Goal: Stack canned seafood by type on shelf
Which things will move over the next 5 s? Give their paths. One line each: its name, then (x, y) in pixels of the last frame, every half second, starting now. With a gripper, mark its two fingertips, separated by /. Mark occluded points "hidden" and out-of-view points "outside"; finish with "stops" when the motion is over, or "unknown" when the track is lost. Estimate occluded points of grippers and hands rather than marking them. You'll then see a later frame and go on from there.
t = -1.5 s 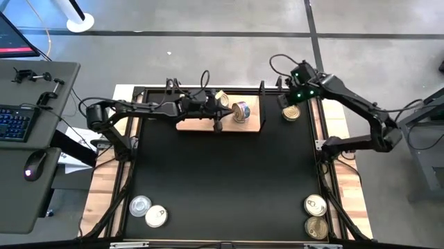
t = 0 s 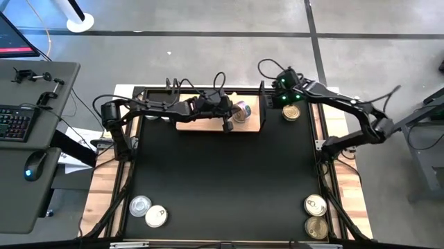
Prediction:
silver can with blue label: (241, 111) (241, 111) (241, 111) (241, 111) (240, 110) (240, 109) (240, 111) (240, 111) (240, 111) (237, 115) (235, 118)
left gripper: (241, 110)/(241, 108) (239, 109)/(239, 107) (237, 107)/(237, 105) (237, 108)/(237, 106) (238, 108)/(238, 106) (239, 108)/(239, 106) (240, 108)/(240, 106) (240, 104)/(240, 102) (213, 97)/(214, 93) (209, 102)/(218, 98) (206, 107)/(220, 101)
right gripper: (264, 104)/(264, 101) (263, 101)/(263, 98) (257, 104)/(257, 102) (254, 105)/(254, 103) (252, 106)/(252, 104) (251, 107)/(251, 105) (250, 109)/(250, 107) (255, 102)/(255, 100) (271, 94)/(271, 91) (267, 101)/(267, 98) (265, 104)/(265, 102)

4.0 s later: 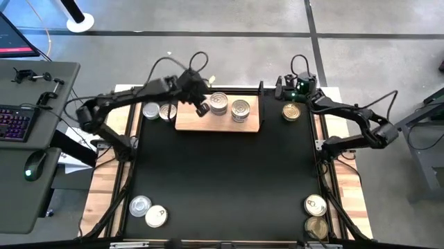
silver can with blue label: (240, 111) (237, 115) (235, 118) (235, 118) (235, 118) (236, 119) (237, 119) (237, 120) hidden hidden hidden
left gripper: (213, 97)/(214, 93) (209, 102)/(218, 98) (206, 107)/(220, 101) (207, 109)/(221, 102) (208, 111)/(222, 103) (211, 114)/(224, 103) (210, 112)/(222, 101) (202, 104)/(211, 95) (192, 98)/(196, 93) (186, 93)/(188, 91) (184, 95)/(186, 93)
right gripper: (271, 94)/(271, 91) (267, 101)/(267, 98) (265, 104)/(265, 102) (265, 103)/(265, 101) (264, 105)/(264, 103) (260, 109)/(260, 107) (249, 114)/(248, 108) (230, 118)/(227, 102) (232, 124)/(232, 107) (235, 126)/(236, 108) (238, 120)/(239, 103)

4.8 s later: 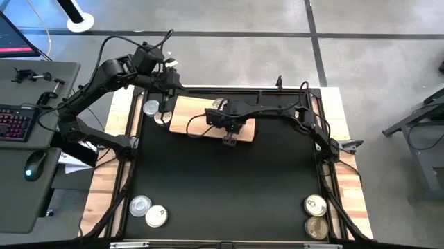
wooden shelf with black frame: (213, 118) (213, 118) (213, 118) (213, 118) (220, 119) (234, 120) (241, 120) stops
silver can with pale label: (221, 109) (221, 109) (221, 109) (221, 109) (227, 110) (243, 110) (252, 110) stops
silver can with blue label: hidden hidden (240, 111) (240, 111) (247, 111) (262, 110) (271, 110) stops
pull-tab seafood can: (163, 117) (163, 117) (163, 117) (163, 117) (163, 117) (163, 117) (163, 117) (163, 117) hidden (180, 150) (196, 174)
left gripper: (187, 93)/(188, 91) (180, 98)/(182, 96) (174, 104)/(176, 102) (172, 109)/(174, 107) (179, 114)/(181, 111) (188, 116)/(189, 112) (179, 120)/(182, 110) (167, 125)/(171, 107) (167, 128)/(171, 111) (176, 154)/(184, 136) (191, 183)/(202, 166)
right gripper: (237, 123)/(238, 106) (240, 115)/(240, 99) (244, 107)/(241, 93) (257, 97)/(252, 85) (273, 95)/(265, 84) (277, 99)/(270, 87) (276, 97)/(268, 84) (273, 96)/(263, 83) (266, 110)/(254, 98) (251, 151)/(239, 139) (255, 189)/(250, 173)

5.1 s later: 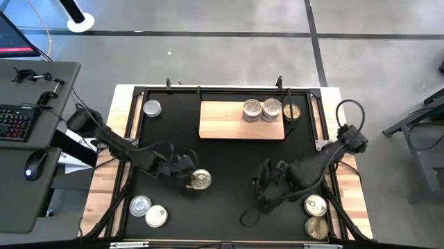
pull-tab seafood can: (200, 180) (215, 185) (230, 191) (230, 191) (229, 191) (227, 192) (219, 195) hidden hidden hidden hidden
left gripper: (195, 189)/(205, 172) (210, 194)/(220, 177) (225, 200)/(234, 183) (226, 200)/(234, 183) (225, 200)/(233, 183) (222, 199)/(230, 183) (199, 194)/(210, 176) (171, 196)/(187, 176) (176, 196)/(192, 174) (186, 185)/(200, 165) (192, 179)/(206, 160)
right gripper: (257, 196)/(253, 180) (258, 201)/(256, 184) (259, 207)/(259, 187) (250, 201)/(247, 183) (241, 199)/(237, 183) (233, 199)/(227, 185) (228, 197)/(220, 185) (218, 204)/(208, 187) (214, 203)/(203, 190) (243, 160)/(237, 144) (265, 127)/(262, 109)

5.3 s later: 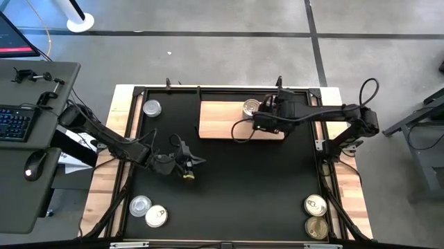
pull-tab seafood can: (156, 216) (156, 216) (156, 216) (156, 216) (156, 216) (156, 216) (156, 216) (172, 208) (208, 192) (228, 187) (228, 187)
left gripper: (191, 180)/(206, 161) (192, 178)/(207, 159) (192, 178)/(207, 159) (192, 179)/(206, 160) (191, 180)/(207, 163) (173, 194)/(187, 179) (147, 215)/(167, 205) (164, 214)/(180, 202) (204, 201)/(214, 185) (222, 195)/(230, 178) (221, 195)/(228, 178)
right gripper: (273, 116)/(271, 98) (273, 115)/(271, 97) (273, 115)/(271, 97) (273, 116)/(271, 97) (274, 120)/(271, 97) (262, 150)/(259, 130) (256, 194)/(251, 177) (262, 198)/(256, 180) (261, 196)/(256, 179) (248, 195)/(246, 178) (233, 196)/(232, 178)

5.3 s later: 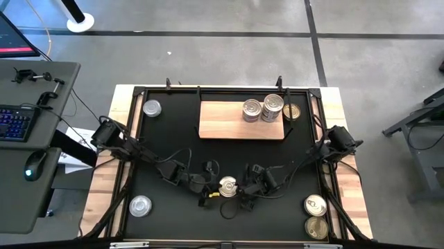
pull-tab seafood can: (228, 187) (223, 188) (218, 191) (216, 194) (216, 194) hidden hidden hidden hidden (253, 104) (253, 104)
left gripper: (223, 196)/(230, 178) (221, 196)/(228, 180) (208, 197)/(217, 179) (176, 192)/(188, 170) (178, 192)/(190, 171) (183, 192)/(194, 170) (190, 199)/(202, 181) (198, 205)/(211, 192) stops
right gripper: (232, 196)/(231, 178) (226, 196)/(223, 181) (225, 196)/(221, 180) (222, 196)/(214, 181) (219, 201)/(212, 185) (223, 193)/(214, 177) (237, 158)/(231, 142) (251, 124)/(248, 106) (254, 115)/(253, 97) stops

